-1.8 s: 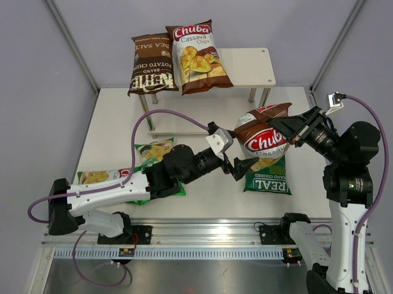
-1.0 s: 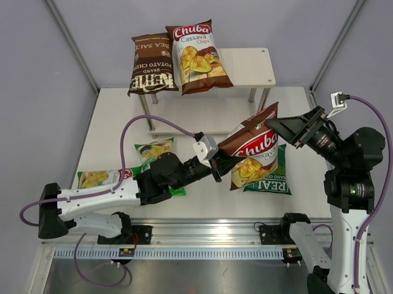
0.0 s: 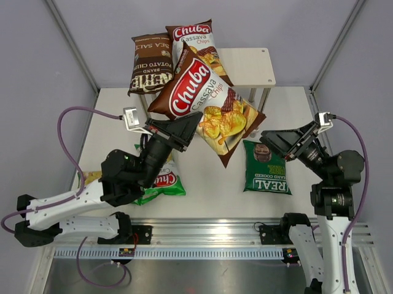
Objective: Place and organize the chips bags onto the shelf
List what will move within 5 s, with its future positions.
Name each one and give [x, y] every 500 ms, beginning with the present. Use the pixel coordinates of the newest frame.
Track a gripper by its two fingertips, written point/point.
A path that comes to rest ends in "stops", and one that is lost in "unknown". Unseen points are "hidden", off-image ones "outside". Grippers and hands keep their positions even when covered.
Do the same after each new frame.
brown Chuba cassava chips bag: [207, 104] [231, 97] [241, 101] [249, 100] [267, 77] [272, 60] [254, 54] [253, 57] [250, 61] stops
robot's left gripper: [197, 112]/[198, 112] [220, 104]/[220, 103] [230, 108]/[230, 108] [223, 112]/[229, 110] [170, 124]/[184, 119] [152, 156]/[172, 162] [140, 161]/[160, 172] [137, 165]/[157, 176] [135, 165]/[155, 175] stops
robot's right gripper: [264, 132]/[261, 137] [275, 126]/[264, 125] [275, 123]/[267, 123] [274, 124]/[272, 123] [284, 93]/[284, 96] [274, 70]/[275, 74] [254, 66]/[257, 70] [252, 70]/[255, 74] [249, 74]/[252, 78] [250, 74]/[253, 78] [245, 67]/[250, 77]

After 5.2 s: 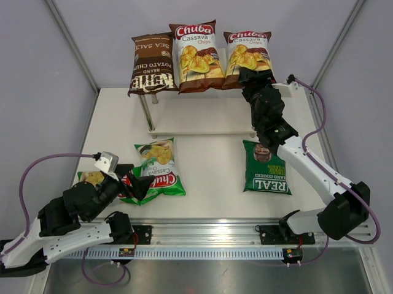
green Chuba cassava chips bag: [159, 170] [159, 170] [159, 170] [159, 170] [159, 170] [159, 170] [159, 170] [160, 170] [161, 168] [167, 166] [168, 162]
robot's left gripper: [134, 165]/[154, 175] [134, 165]/[154, 175] [134, 165]/[154, 176] [134, 166]/[154, 176] [137, 166]/[160, 171] [130, 168]/[149, 159] [137, 160]/[150, 150] [143, 158]/[152, 150] [151, 154]/[152, 152] [154, 154]/[154, 153] [148, 151]/[147, 150]
robot's right gripper: [243, 68]/[250, 81] [255, 74]/[261, 85] [254, 77]/[255, 81] [251, 70]/[255, 84] [266, 73]/[273, 91] [254, 149]/[267, 148] [245, 186]/[249, 171] [243, 189]/[245, 174] [244, 189]/[246, 174] [229, 178]/[233, 177] [203, 195]/[207, 193]

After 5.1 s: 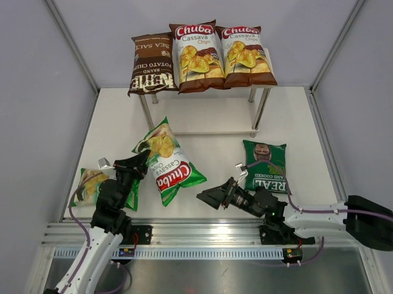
green Chuba cassava chips bag: [168, 161] [168, 162] [172, 164] [174, 161] [179, 160] [198, 141] [191, 121] [183, 111] [174, 110] [171, 111] [170, 113]
robot's left gripper: [149, 151]/[148, 150] [152, 153]/[151, 151] [156, 155]/[155, 153] [157, 152]/[156, 151] [159, 157]/[155, 148] [133, 157]/[145, 146] [113, 161]/[135, 160] [105, 167]/[128, 168] [103, 167]/[125, 166] stops
robot's right gripper: [198, 194]/[202, 191] [174, 189]/[184, 184] [175, 185]/[184, 178] [179, 176]/[186, 172] [184, 177]/[189, 173] [202, 157]/[206, 156] [191, 131]/[197, 133] [181, 119]/[185, 121] [172, 120]/[176, 123] [165, 120]/[171, 124] [164, 122]/[174, 130]

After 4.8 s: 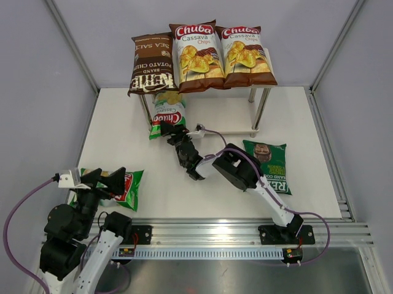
green Chuba cassava chips bag: [106, 189] [106, 189] [106, 189] [106, 189] [106, 189] [106, 189] [108, 187] [121, 178] [131, 173] [146, 174] [162, 174]
robot's left gripper: [101, 168]/[123, 167] [99, 168]/[121, 166] [98, 169]/[120, 166] [97, 169]/[119, 165] [95, 170]/[117, 159] [105, 198]/[115, 176] [110, 203]/[119, 183] [138, 187]/[147, 174] [145, 179]/[147, 176] [156, 181]/[158, 179] [170, 183]/[171, 182]
robot's right gripper: [162, 121]/[171, 128] [169, 128]/[179, 137] [172, 130]/[176, 134] [168, 124]/[177, 133] [173, 135]/[183, 144] [185, 150]/[199, 154] [202, 157]/[217, 158] [208, 157]/[224, 157] [210, 158]/[226, 159] [195, 170]/[207, 170] [176, 178]/[188, 179]

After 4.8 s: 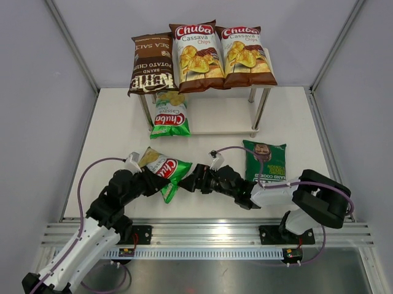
green Chuba cassava chips bag: [161, 172] [165, 178] [172, 173] [197, 170] [225, 143] [221, 133] [216, 123] [212, 116] [211, 110] [207, 109] [208, 113]
robot's left gripper: [167, 181]/[169, 180] [177, 187]/[178, 187] [170, 191]/[182, 187] [151, 191]/[166, 185] [146, 185]/[165, 181] [141, 172]/[162, 176] [108, 162]/[132, 162] stops
robot's right gripper: [179, 183]/[191, 184] [175, 174]/[188, 176] [183, 172]/[187, 172] [209, 171]/[213, 170] [232, 145]/[236, 147] [230, 123]/[235, 125] [220, 121]/[227, 129] [215, 121]/[219, 128] [213, 116]/[217, 123] [209, 116]/[213, 122] [211, 121]/[214, 127]

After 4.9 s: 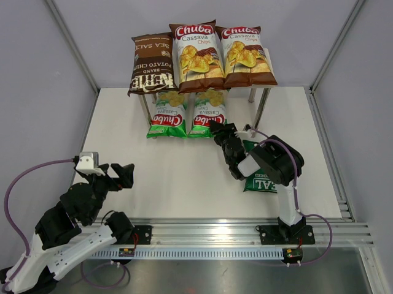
dark green REAL chips bag: [266, 167] [266, 167] [266, 167] [266, 167] [266, 167] [266, 167] [266, 167] [266, 167] [266, 167] [265, 166] [236, 169]
robot's left gripper: [109, 164]/[132, 164] [109, 164]/[132, 164] [108, 164]/[132, 164] [108, 164]/[132, 164] [108, 164]/[132, 164] [134, 162]/[156, 163] [199, 171]/[217, 174] [234, 159]/[253, 160] [240, 160]/[259, 161] [251, 162]/[256, 162] [237, 175]/[237, 175]
robot's right gripper: [211, 121]/[215, 127] [205, 119]/[210, 125] [204, 117]/[212, 126] [209, 121]/[219, 131] [219, 131]/[231, 141] [236, 142]/[254, 147] [251, 165]/[267, 167] [259, 178]/[272, 176] [264, 183]/[276, 181] [264, 186]/[275, 183] [261, 186]/[273, 183]

